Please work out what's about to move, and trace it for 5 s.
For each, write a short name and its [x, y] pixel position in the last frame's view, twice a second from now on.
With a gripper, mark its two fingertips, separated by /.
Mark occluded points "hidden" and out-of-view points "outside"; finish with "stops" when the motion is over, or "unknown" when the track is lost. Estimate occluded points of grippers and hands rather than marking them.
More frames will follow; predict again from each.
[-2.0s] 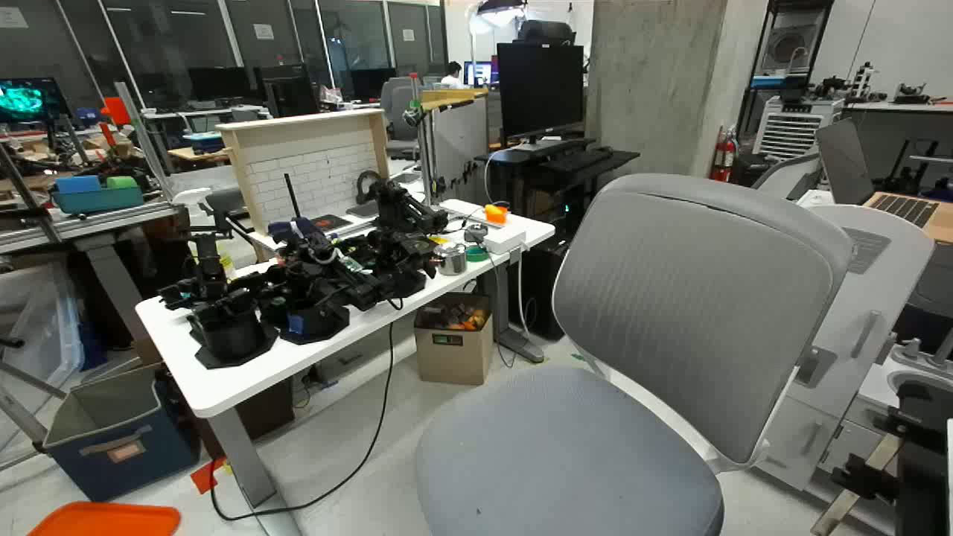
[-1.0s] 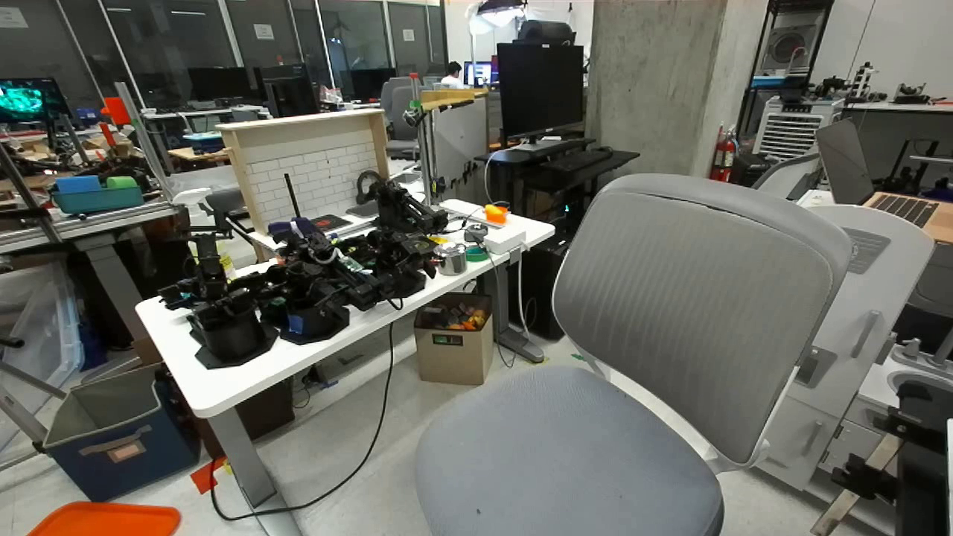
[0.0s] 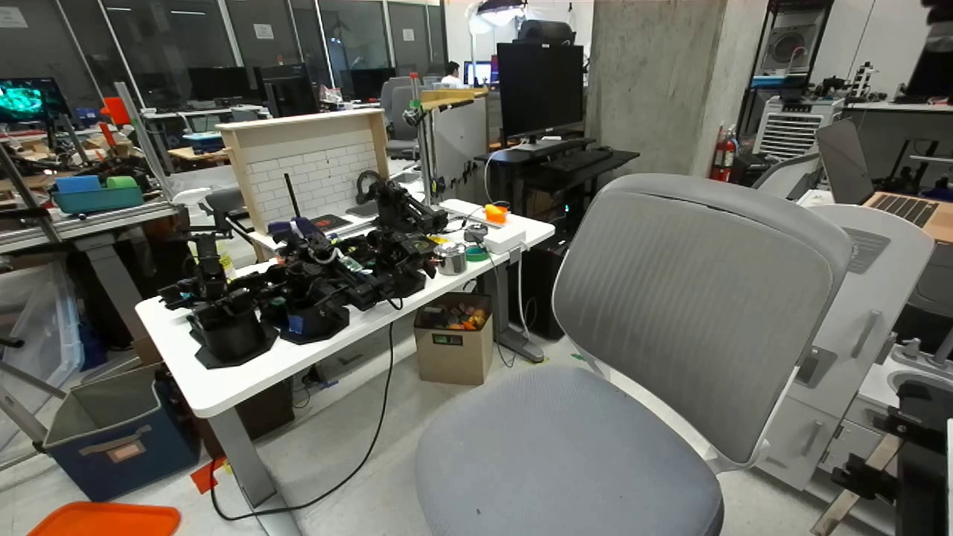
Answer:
gray office chair: [637, 381] [637, 381] [637, 381] [637, 381] [637, 381] [636, 381] [632, 381] [626, 381] [603, 384] [568, 394] [535, 414]
gripper: outside/[934, 97] [903, 142]/[856, 148] [899, 171]/[853, 183] [906, 200]/[861, 213] [875, 230]/[834, 245] [835, 235]/[803, 247] [813, 245]/[802, 250] [803, 246]/[793, 250] [777, 261]/[766, 267] [748, 303]/[734, 311] [735, 335]/[719, 345]

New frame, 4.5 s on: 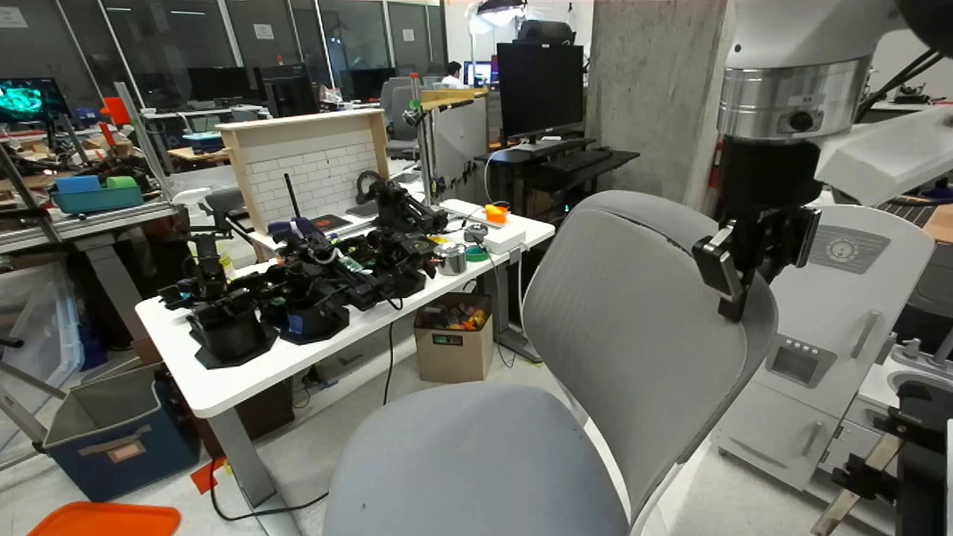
gray office chair: [566, 395] [533, 415] [500, 435] [463, 456] [377, 477] [285, 495] [191, 507] [122, 515] [82, 521] stops
gripper: [745, 306]/[731, 314] [734, 335]/[719, 345] [742, 274]/[698, 302] [748, 212]/[699, 242] [701, 188]/[660, 207] [606, 173]/[565, 179] [490, 189]/[437, 182] [412, 235]/[339, 211] [375, 336]/[291, 328] [283, 290]/[161, 261] [173, 310]/outside

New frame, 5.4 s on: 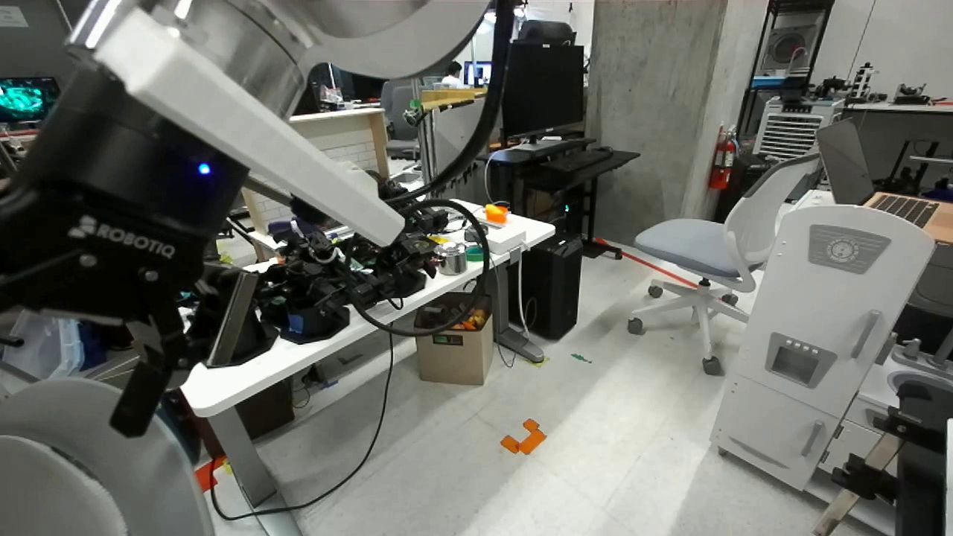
gray office chair: [82, 521] [82, 521] [82, 521] [84, 521] [104, 519] [167, 510] [327, 466] [445, 418] [480, 394] [446, 396] [398, 403]
gripper: [128, 428]/outside [156, 316]/outside [251, 352]/[78, 377] [266, 444]/[126, 499] [226, 486]/[171, 511] [258, 431]/[245, 435] [386, 314]/[379, 314] [490, 245]/[486, 244] [544, 218]/[540, 217] [517, 228]/[513, 227] [481, 245]/[476, 245]

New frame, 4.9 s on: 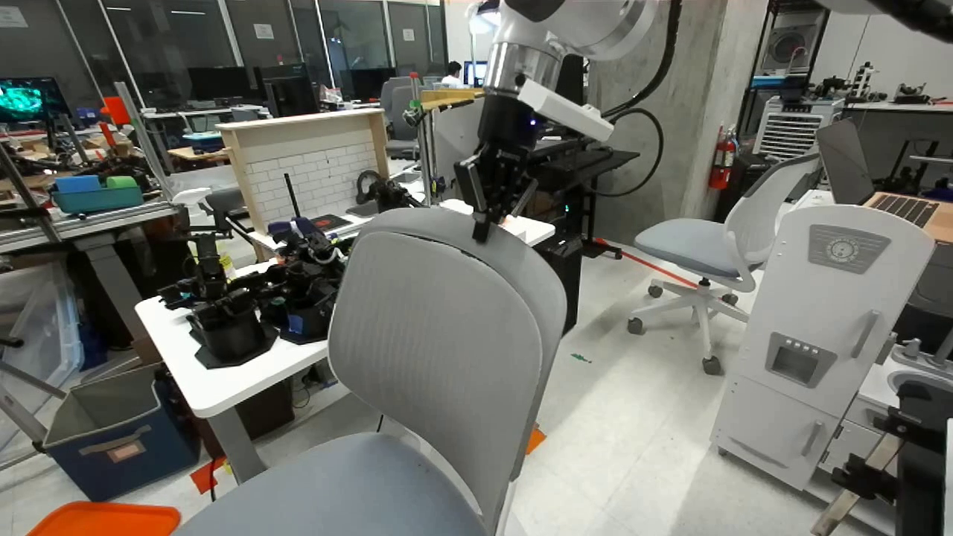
gray office chair: [404, 402] [362, 410] [323, 417] [309, 421] [295, 426] stops
gripper: [486, 242]/[481, 242] [451, 261]/[445, 261] [415, 283]/[408, 284] [390, 301]/[383, 303] [375, 313]/[367, 315] [393, 315]/[351, 328] [441, 277]/[371, 294] [485, 242]/[431, 253] [453, 221]/[398, 229] [436, 227]/[382, 234] [414, 224]/[358, 226]

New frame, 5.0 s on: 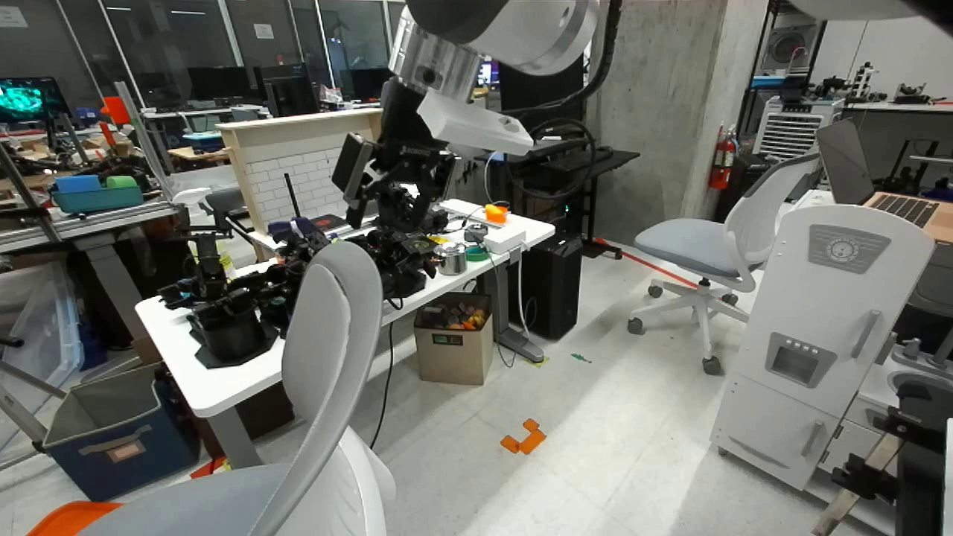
gray office chair: [293, 424] [293, 424] [294, 424] [302, 423] [322, 418] [342, 413] [369, 406] [407, 398] [416, 395] stops
gripper: [414, 224]/[358, 226] [410, 237]/[352, 239] [400, 252]/[362, 254] [372, 249]/[365, 249] [376, 245]/[373, 244] [403, 236]/[400, 235] [451, 222]/[448, 222] [486, 208]/[483, 207] [492, 201]/[489, 200] stops

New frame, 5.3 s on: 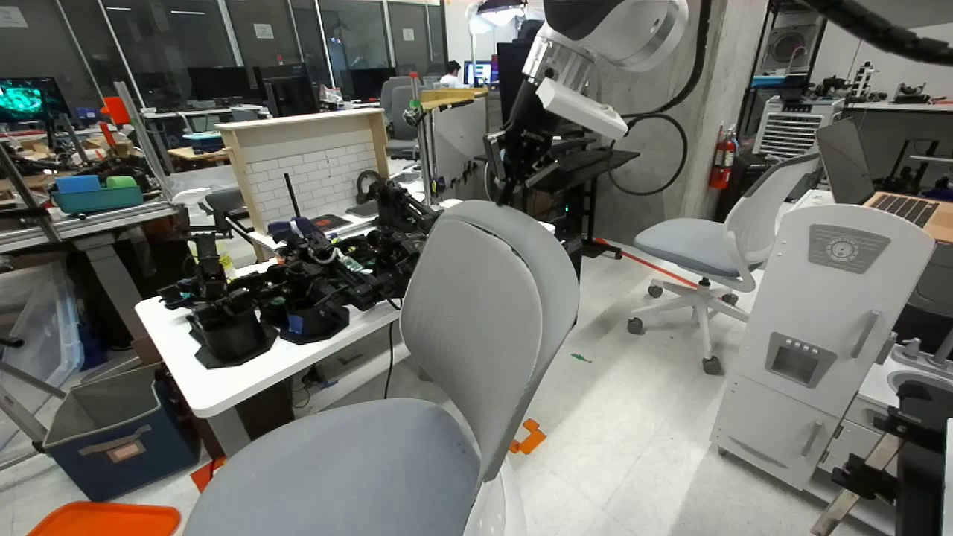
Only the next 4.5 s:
gray office chair: [411, 396] [391, 400] [377, 404] [362, 408] [351, 411] stops
gripper: [501, 205]/[499, 204] [495, 215]/[493, 214] [476, 225]/[471, 225] [454, 226]/[424, 230] [448, 217]/[391, 224] [486, 205]/[425, 215] [524, 180]/[470, 187] [538, 160]/[493, 165] [483, 166]/[433, 173] [505, 198]/[460, 209]

